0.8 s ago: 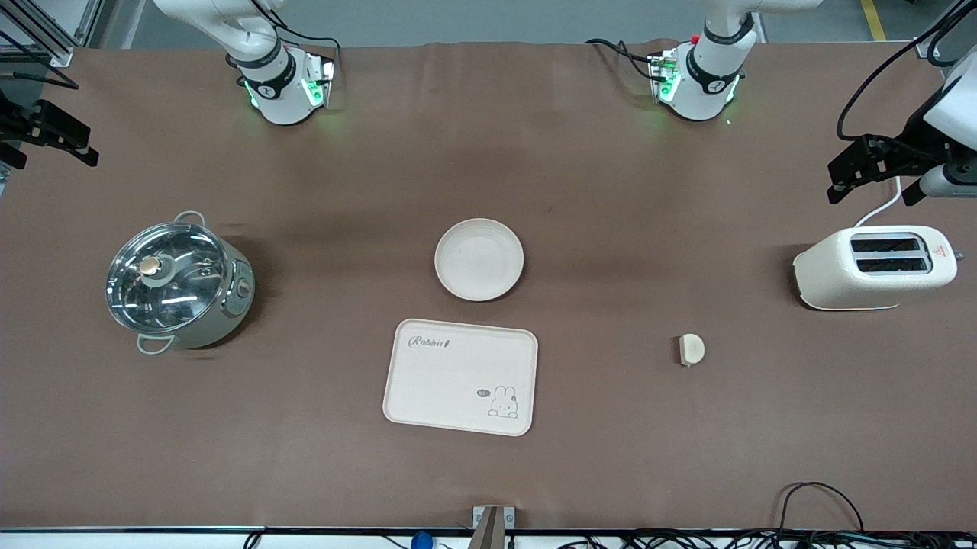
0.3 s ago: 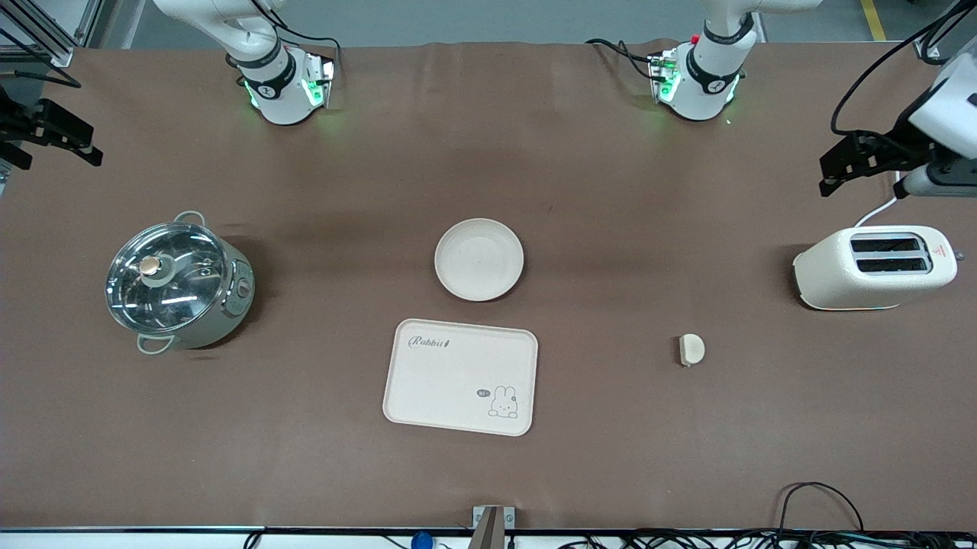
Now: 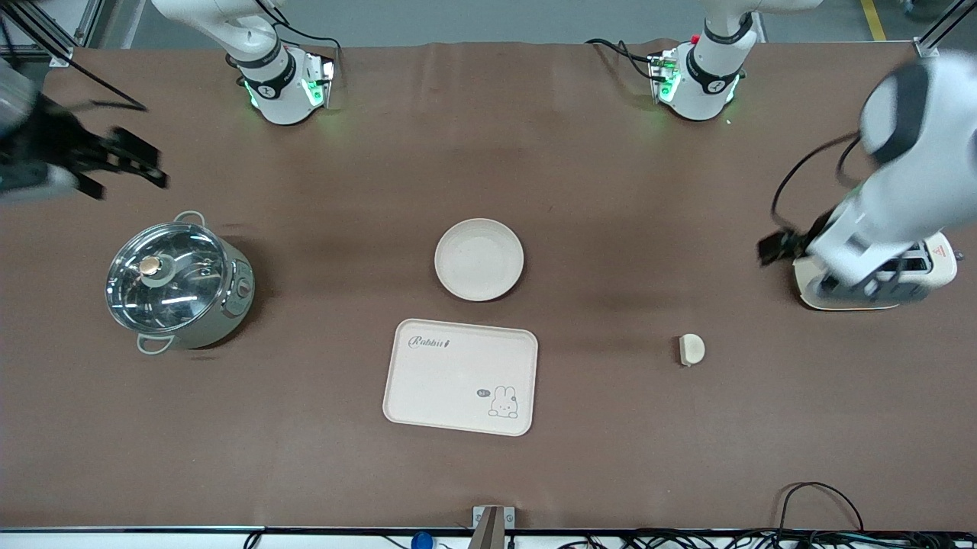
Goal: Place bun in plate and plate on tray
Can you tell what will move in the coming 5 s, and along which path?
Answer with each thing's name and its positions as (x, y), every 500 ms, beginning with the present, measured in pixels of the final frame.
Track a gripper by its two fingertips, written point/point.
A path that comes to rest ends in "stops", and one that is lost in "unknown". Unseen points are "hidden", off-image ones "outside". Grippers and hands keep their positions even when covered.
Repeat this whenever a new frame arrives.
small white bun: (692, 349) (692, 349) (692, 349) (641, 334) (595, 320) hidden hidden (492, 239) (493, 241) (494, 236) (491, 265)
round cream plate: (479, 259) (479, 259) (479, 259) (479, 259) (479, 259) (479, 259) (479, 259) (479, 259) (481, 260) (479, 256) (473, 287)
robot's left gripper: (765, 260)/(822, 262) (696, 339)/(738, 338) (672, 344)/(704, 344) (663, 345)/(671, 346) (556, 297)/(564, 296) (481, 240)/(495, 235) (478, 250)/(515, 239) (551, 307)/(596, 307) (675, 327)/(728, 332) (749, 245)/(815, 254) (788, 186)/(856, 192)
robot's right gripper: (107, 194)/(166, 184) (278, 263)/(328, 256) (348, 260)/(388, 255) (363, 248)/(400, 246) (370, 246)/(406, 245) (390, 241)/(426, 239) (409, 250)/(443, 249) (421, 260)/(447, 260) (434, 263)/(445, 262) (442, 254)/(444, 254) (422, 279)/(424, 279)

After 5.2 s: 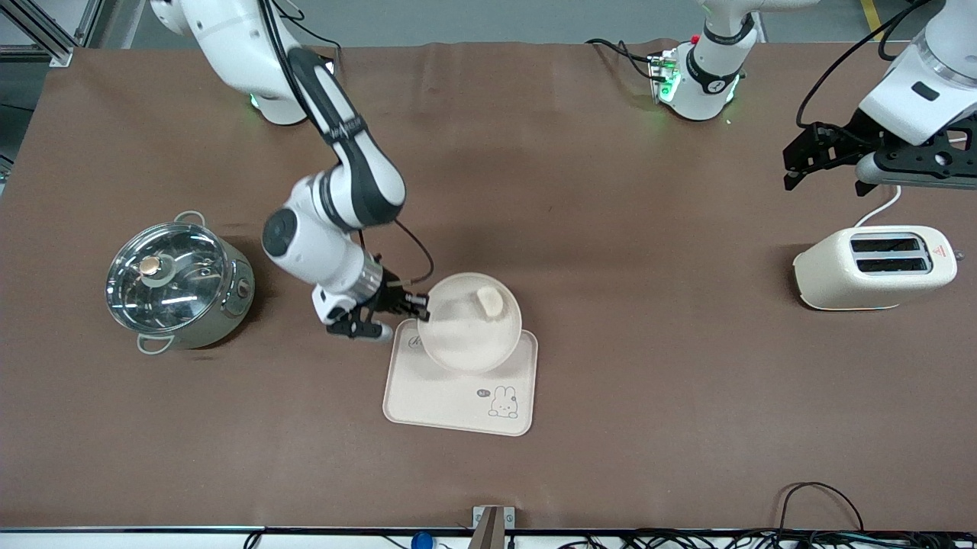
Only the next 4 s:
small white bun: (488, 302) (484, 351) (478, 355) stops
round cream plate: (469, 323) (464, 371) (459, 375) stops
robot's left gripper: (789, 185)/(855, 191) (802, 195)/(869, 201) (803, 198)/(870, 203) (806, 198)/(874, 202) stops
robot's right gripper: (424, 318)/(426, 318) (421, 367)/(423, 367) (414, 368)/(417, 369) (404, 357)/(431, 360) (355, 325)/(390, 329) (279, 291)/(325, 287) (180, 217)/(231, 215) (82, 162)/(146, 165) (10, 140)/(74, 147)

